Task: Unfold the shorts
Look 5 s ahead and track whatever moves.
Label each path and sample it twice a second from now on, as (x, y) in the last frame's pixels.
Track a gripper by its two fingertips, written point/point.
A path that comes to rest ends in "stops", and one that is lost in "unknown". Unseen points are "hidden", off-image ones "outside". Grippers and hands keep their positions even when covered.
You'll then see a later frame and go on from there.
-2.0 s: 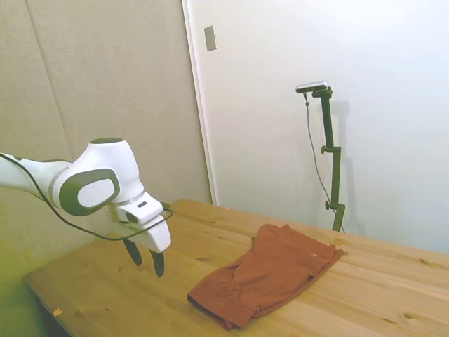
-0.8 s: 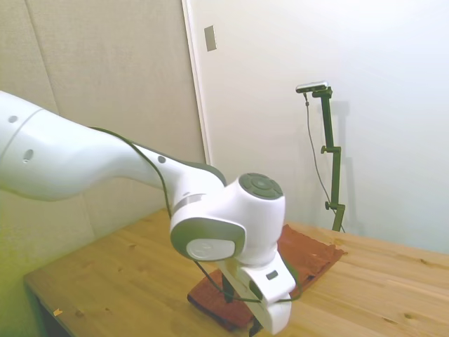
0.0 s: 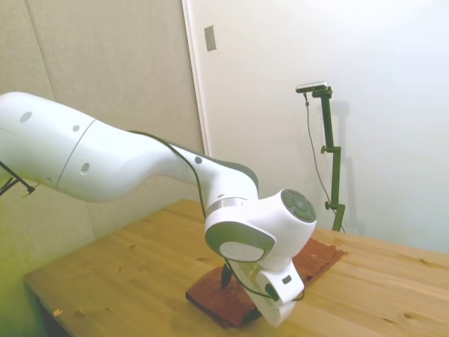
rust-brown shorts: (265, 275) (265, 275) (264, 274) (264, 274) (266, 277) (268, 282) (265, 282) (259, 279) stops
gripper: (246, 320)/(226, 290) (247, 322)/(227, 291) (244, 317)/(231, 298) (240, 314)/(235, 307) (242, 313)/(242, 313) (258, 306)/(258, 306) (242, 256)/(242, 256) (199, 242)/(199, 242) (176, 247)/(172, 244) (223, 237)/(210, 230) (308, 241)/(288, 224)

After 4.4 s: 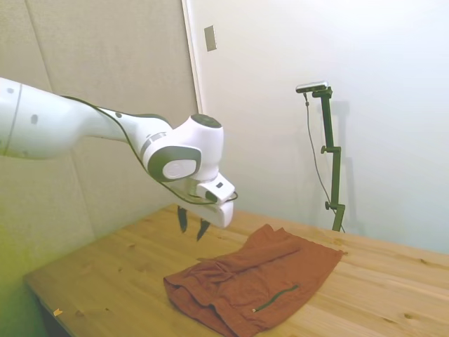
rust-brown shorts: (257, 282) (257, 282) (257, 282) (257, 282) (257, 282) (257, 282) (256, 281) (254, 278) (251, 274) stops
gripper: (201, 238)/(190, 231) (306, 243)/(286, 227) (302, 246)/(284, 230) (301, 253)/(284, 238) (298, 252)/(287, 242) (293, 248)/(290, 245) (285, 233)/(285, 233) (257, 208)/(257, 208) (231, 208)/(231, 208) (220, 208)/(217, 207) (244, 204)/(234, 200)

